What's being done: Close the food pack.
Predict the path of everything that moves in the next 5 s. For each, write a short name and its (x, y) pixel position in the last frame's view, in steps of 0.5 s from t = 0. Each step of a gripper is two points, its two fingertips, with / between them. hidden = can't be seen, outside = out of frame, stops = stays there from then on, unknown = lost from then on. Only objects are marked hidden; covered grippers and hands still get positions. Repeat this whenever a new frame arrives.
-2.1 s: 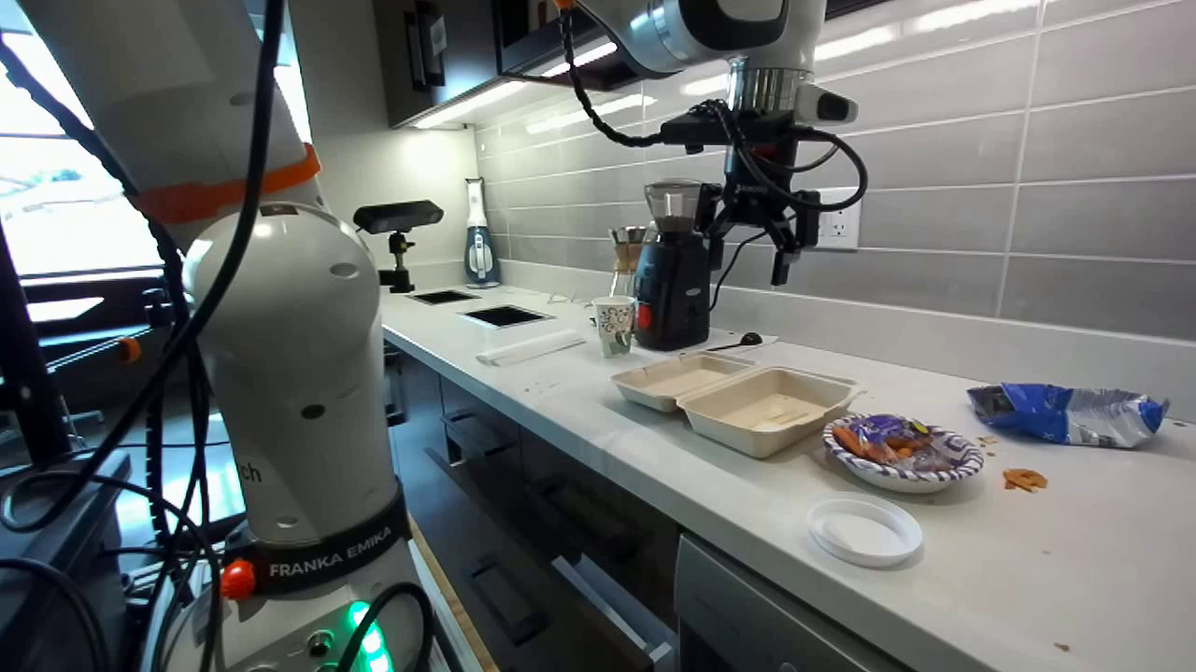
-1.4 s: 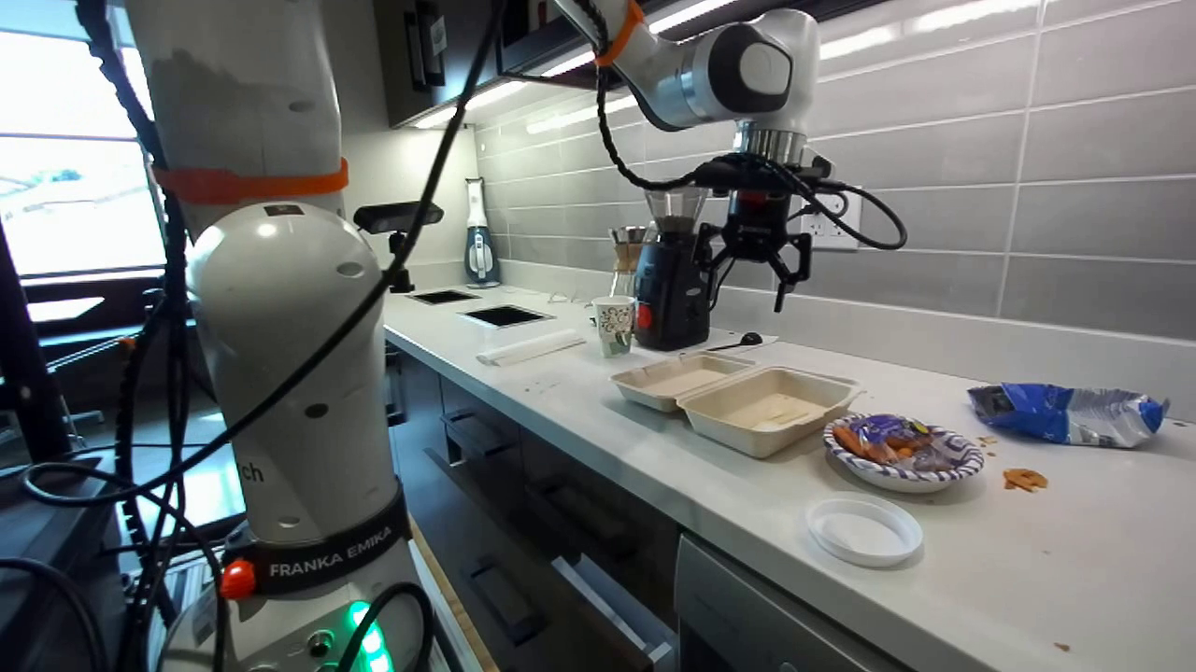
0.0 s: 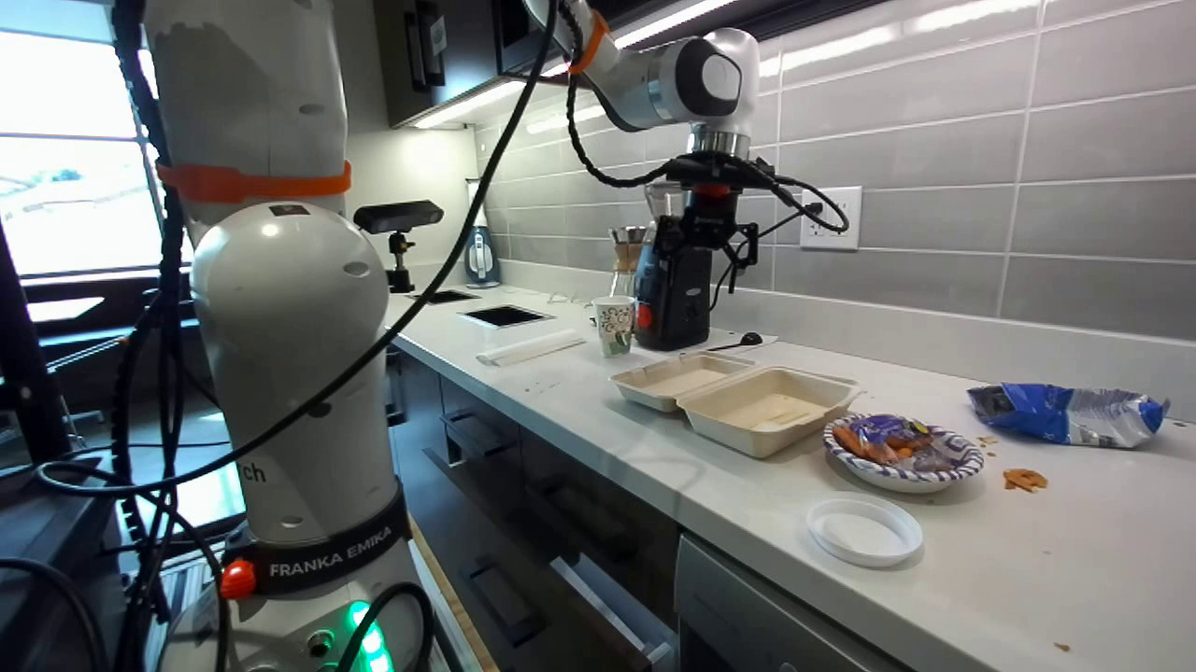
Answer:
beige clamshell food box: (740, 401) (740, 401) (740, 401) (740, 401) (740, 401) (740, 401) (740, 401) (740, 401) (747, 403) (757, 405) (767, 403)
gripper: (729, 294)/(671, 287) (678, 295)/(623, 290) (652, 318)/(600, 318) (643, 338)/(594, 339) (638, 343)/(590, 344) (630, 353)/(586, 358) (637, 359)/(596, 367) (646, 366)/(605, 375) (659, 365)/(618, 373) (668, 362)/(627, 372) (677, 354)/(636, 365)

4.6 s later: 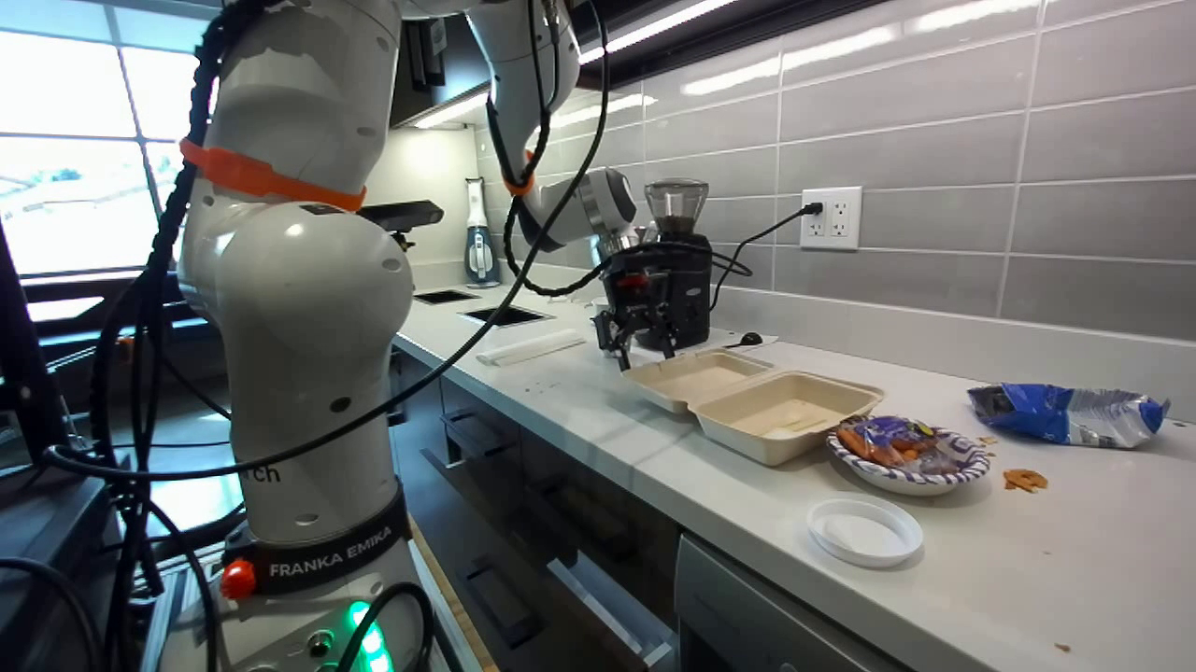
beige clamshell food box: (759, 405) (769, 402) (779, 399) (789, 396) (808, 397) (829, 397) (848, 397) (866, 402) (884, 409) (900, 417) (913, 423)
patterned paper plate with bagged carrots: (908, 454) (925, 461) (941, 468) (956, 474) (981, 484) (1004, 493) (1030, 502) (1065, 513) (1090, 523) (1116, 532) (1133, 539)
gripper: (670, 360)/(629, 370) (679, 352)/(638, 363) (694, 336)/(651, 348) (711, 320)/(667, 334) (736, 308)/(691, 324) (766, 302)/(719, 320) (783, 292)/(735, 312) (796, 301)/(746, 321) (813, 295)/(761, 319) (828, 296)/(773, 326) (833, 295)/(779, 332)

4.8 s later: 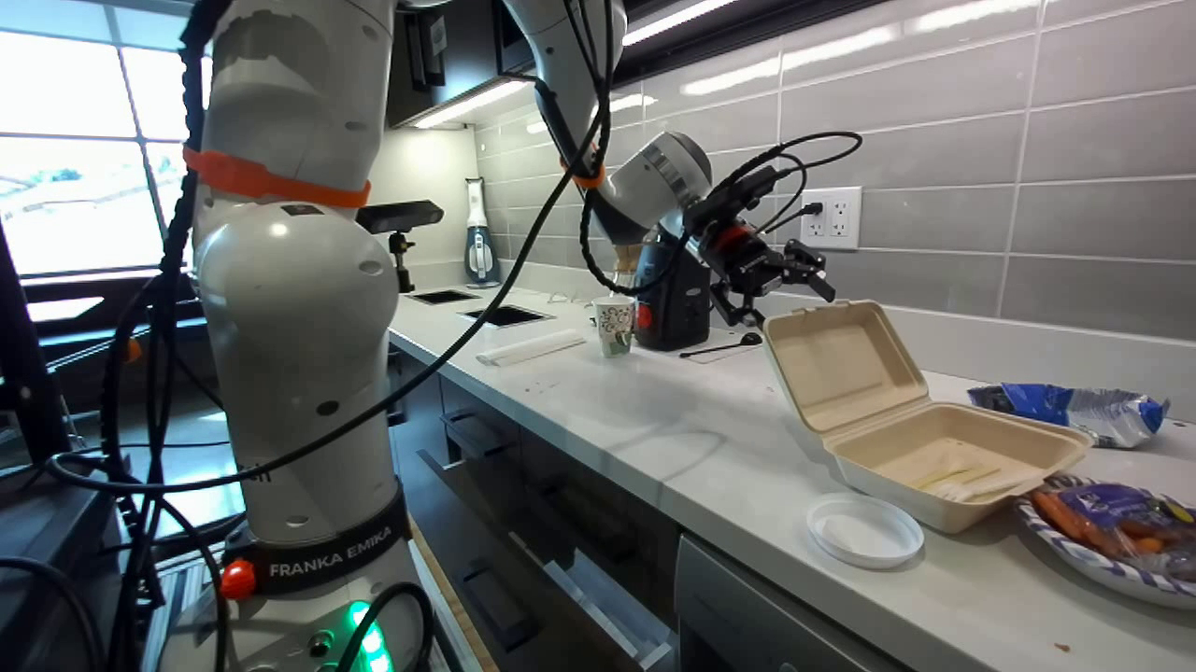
beige clamshell food box: (910, 422) (917, 425) (922, 431) (924, 441) (925, 450) (925, 452) (925, 452) (925, 452) (925, 452) (926, 452) (937, 456)
patterned paper plate with bagged carrots: (1131, 538) (1138, 542) (1140, 543) (1140, 543) (1140, 543) (1140, 543) (1140, 543) (1140, 543) (1140, 543) (1141, 544) (1154, 549)
gripper: (831, 297)/(777, 330) (835, 293)/(781, 334) (831, 293)/(778, 334) (801, 295)/(760, 330) (801, 332)/(764, 359) (816, 354)/(762, 373) (811, 349)/(750, 366) (802, 368)/(740, 377) (819, 373)/(760, 378) (822, 385)/(777, 387) (801, 396)/(790, 396)

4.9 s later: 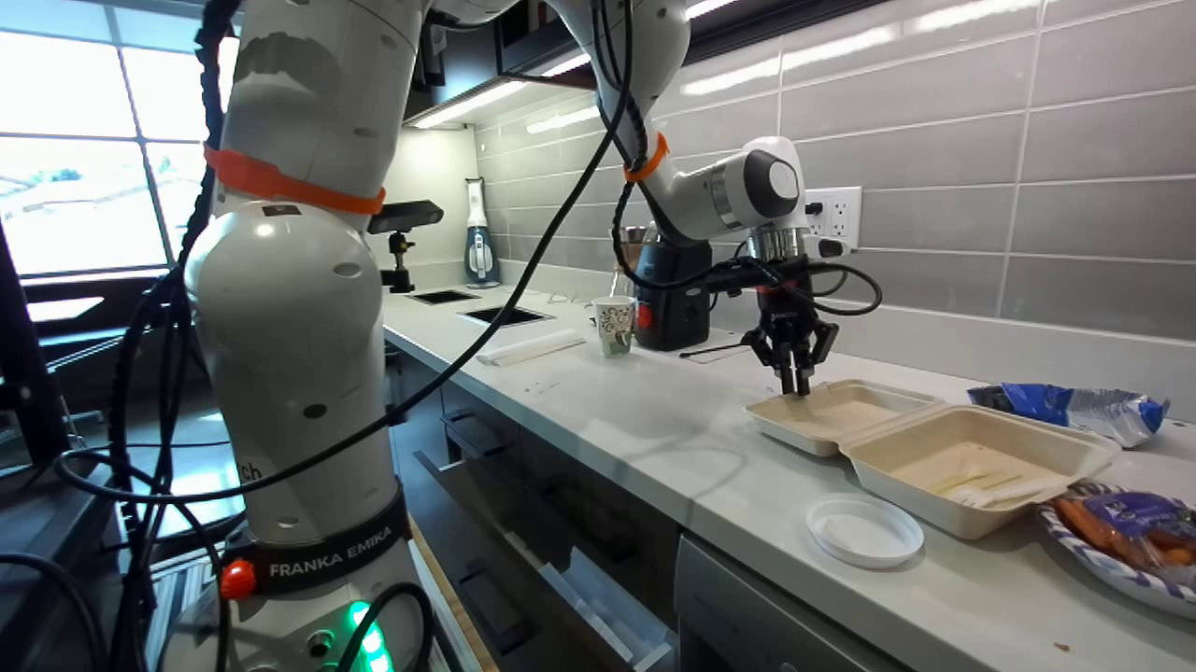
beige clamshell food box: (938, 457) (928, 450) (878, 433) (822, 403) (813, 403) (829, 405) (841, 405) (825, 393) (810, 380) (814, 371) (843, 377)
gripper: (805, 394)/(790, 394) (789, 396)/(788, 396) (755, 383)/(753, 383) (707, 368)/(706, 367) (701, 349)/(699, 348) (716, 334)/(715, 333) (738, 326)/(737, 325) (737, 302)/(736, 301) (719, 292)/(718, 291) (754, 282)/(754, 281) (782, 287)/(781, 286)

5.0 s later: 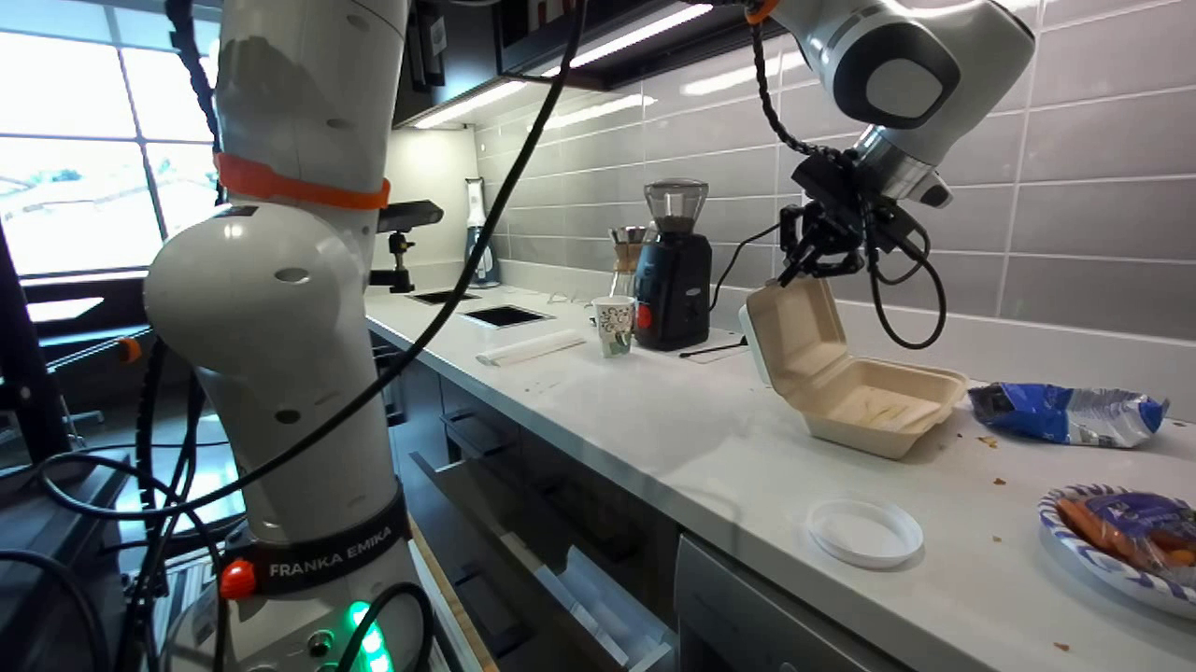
beige clamshell food box: (843, 377) (862, 377) (895, 384) (915, 385) (956, 395) (928, 393) (796, 371) (752, 366) (833, 398) (798, 387) (772, 373)
blue snack bag: (1067, 414) (1071, 414) (1109, 421) (1130, 424) (1150, 428) stops
gripper: (782, 287)/(781, 286) (797, 286)/(796, 285) (830, 293)/(829, 292) (844, 287)/(842, 286) (885, 285)/(884, 284) (848, 285)/(847, 285) (736, 278)/(735, 277) (704, 278)/(703, 277) (749, 299)/(748, 298) (713, 301)/(712, 300) (696, 295)/(695, 294)

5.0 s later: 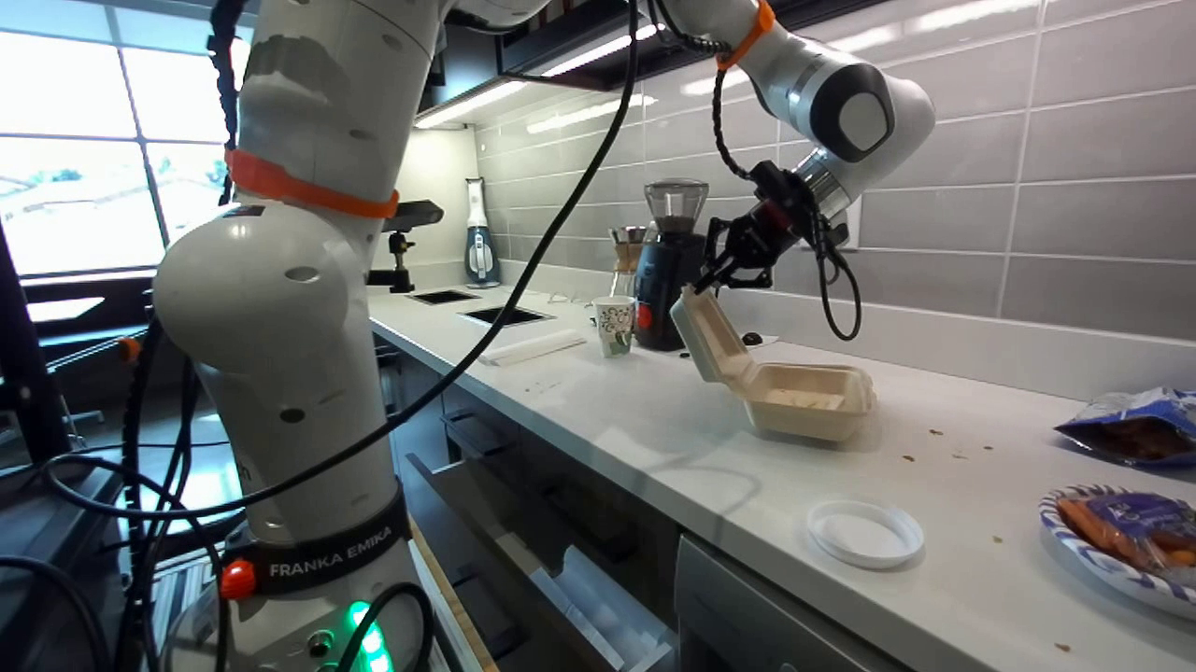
beige clamshell food box: (772, 373) (736, 352) (747, 350) (778, 362) (768, 357) (779, 359) (790, 361) (801, 364) (804, 369) (790, 372) (781, 370)
gripper: (696, 295)/(695, 294) (678, 266)/(677, 265) (718, 262)/(717, 261) (750, 297)/(750, 296) (760, 305)/(759, 304) (783, 316)/(782, 315) (806, 323)/(805, 321) (835, 334)/(834, 334) (850, 355)/(844, 353) (872, 370)/(832, 358) (871, 391)/(814, 373)

